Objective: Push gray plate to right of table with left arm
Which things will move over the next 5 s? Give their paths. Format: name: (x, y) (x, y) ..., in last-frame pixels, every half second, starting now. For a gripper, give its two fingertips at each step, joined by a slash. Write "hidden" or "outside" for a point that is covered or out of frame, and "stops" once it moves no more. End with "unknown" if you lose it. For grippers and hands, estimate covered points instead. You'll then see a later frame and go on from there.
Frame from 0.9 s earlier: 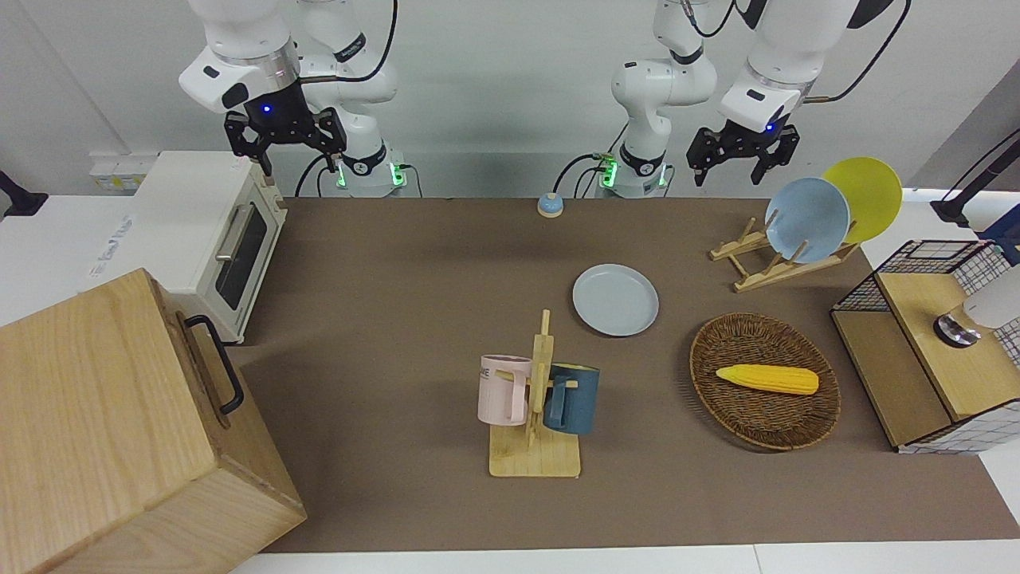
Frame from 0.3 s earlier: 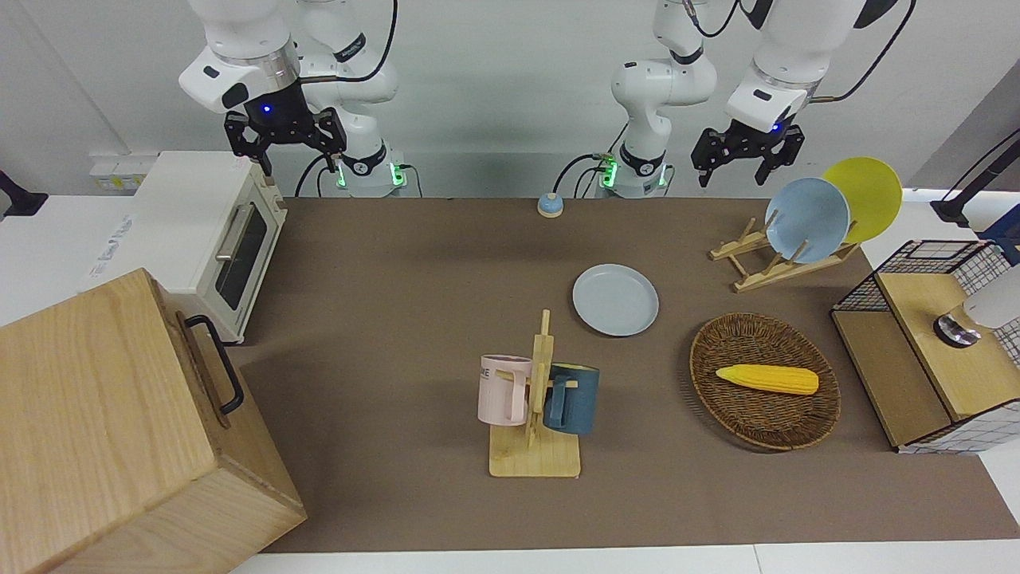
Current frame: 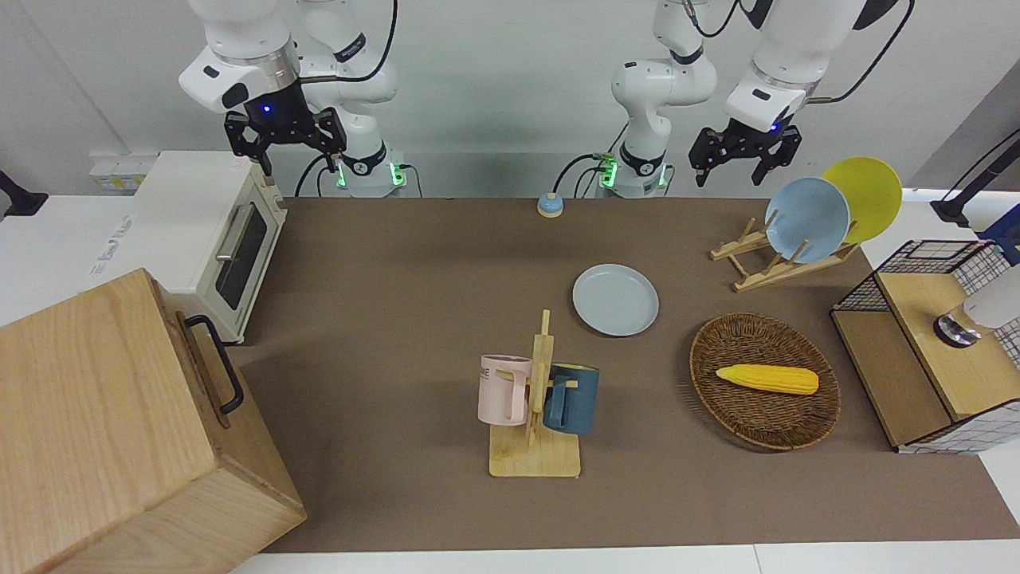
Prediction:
gray plate: (615, 300) (615, 300) (615, 300) (615, 300) (615, 300) (615, 300) (611, 300) (603, 301) (554, 298) (495, 295) (461, 294)
right gripper: (700, 187)/(755, 185) (694, 195)/(748, 194) (684, 242)/(733, 241) (667, 265)/(711, 264) (651, 285)/(691, 284) (639, 297)/(672, 297) (636, 298)/(654, 298) (635, 298)/(644, 298) (588, 293)/(594, 295) (528, 287)/(535, 290) (488, 286)/(502, 287)

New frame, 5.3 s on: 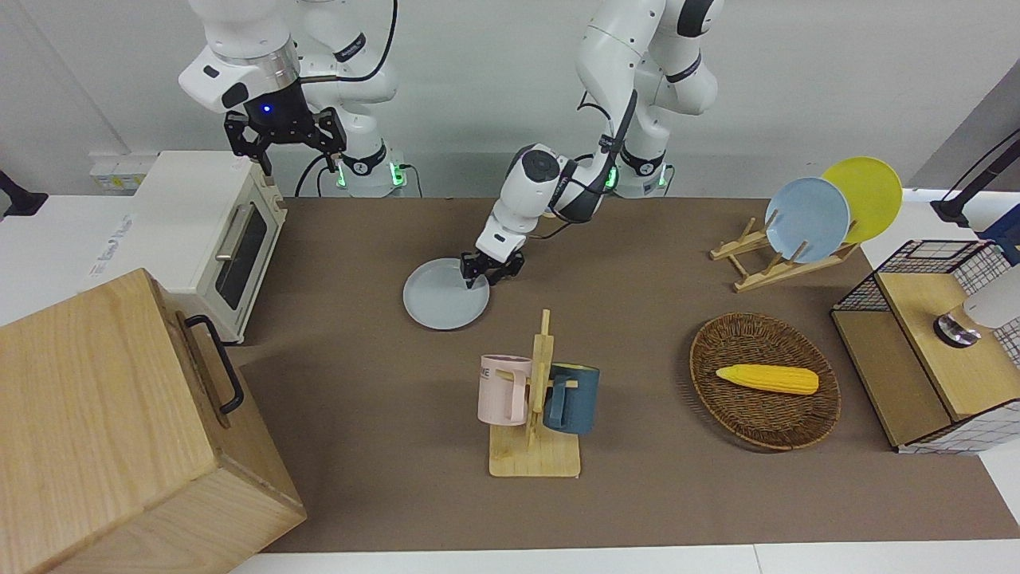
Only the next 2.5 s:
right gripper: (469, 287)/(489, 285) (513, 278)/(557, 278) (612, 258)/(662, 261) (679, 218)/(734, 220) (711, 193)/(769, 194) (716, 190)/(775, 191)

